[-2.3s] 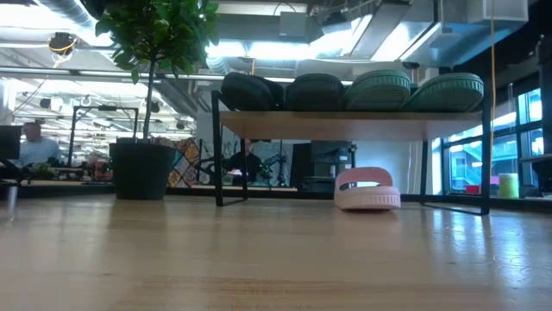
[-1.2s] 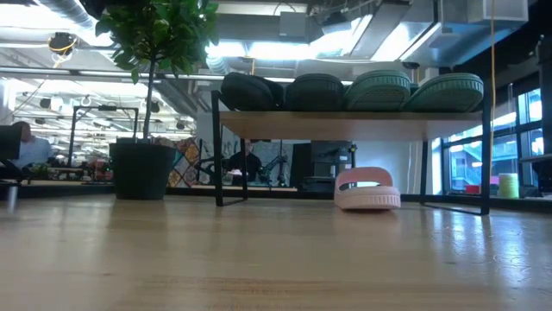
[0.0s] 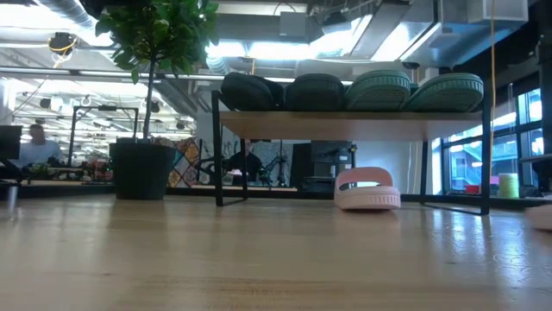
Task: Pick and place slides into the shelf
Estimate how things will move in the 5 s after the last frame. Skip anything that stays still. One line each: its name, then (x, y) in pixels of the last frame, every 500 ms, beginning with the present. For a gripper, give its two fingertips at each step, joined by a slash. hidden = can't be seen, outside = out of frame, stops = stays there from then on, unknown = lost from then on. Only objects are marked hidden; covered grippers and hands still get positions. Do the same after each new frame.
pink slide sandal: (542, 217) (511, 191) (483, 193) (482, 195) (481, 197) (481, 198) (481, 198) (476, 198) (459, 197) (447, 194) (442, 193)
robot's right gripper: outside (512, 169)/(512, 169) (452, 175)/(450, 173) (455, 182)/(444, 166) (456, 154)/(444, 138) outside outside outside outside/(520, 202) (499, 238)/(487, 224) (456, 219)/(452, 203)

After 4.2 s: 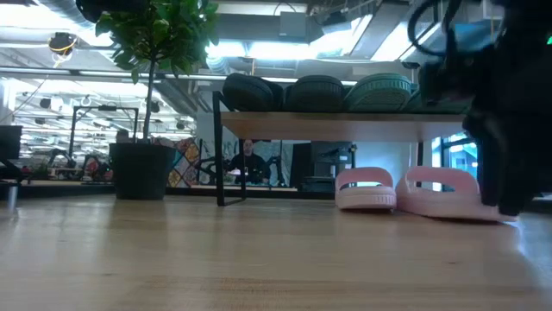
pink slide sandal: (450, 195) (445, 194) (439, 192) stops
robot's left gripper: (146, 9)/(144, 3) (146, 9)/(144, 3) (146, 9)/(144, 3) (146, 9)/(144, 3) outside outside outside outside outside (125, 27)/(124, 22) outside
robot's right gripper: (509, 212)/(492, 205) (468, 225)/(460, 210) (452, 218)/(449, 202) (460, 180)/(450, 169) outside/(409, 17) outside outside (416, 2)/(414, 20) (434, 22)/(434, 38) (430, 52)/(430, 66) (428, 55)/(427, 69)

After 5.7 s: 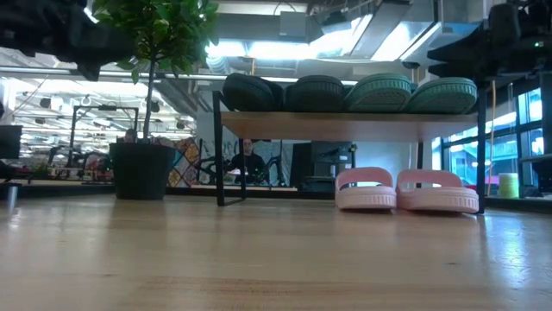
robot's left gripper: (137, 51)/(134, 46) (153, 74)/(151, 70) stops
robot's right gripper: (427, 56)/(428, 70) (427, 58)/(428, 70) (426, 66)/(427, 76) (420, 80)/(423, 88) stops

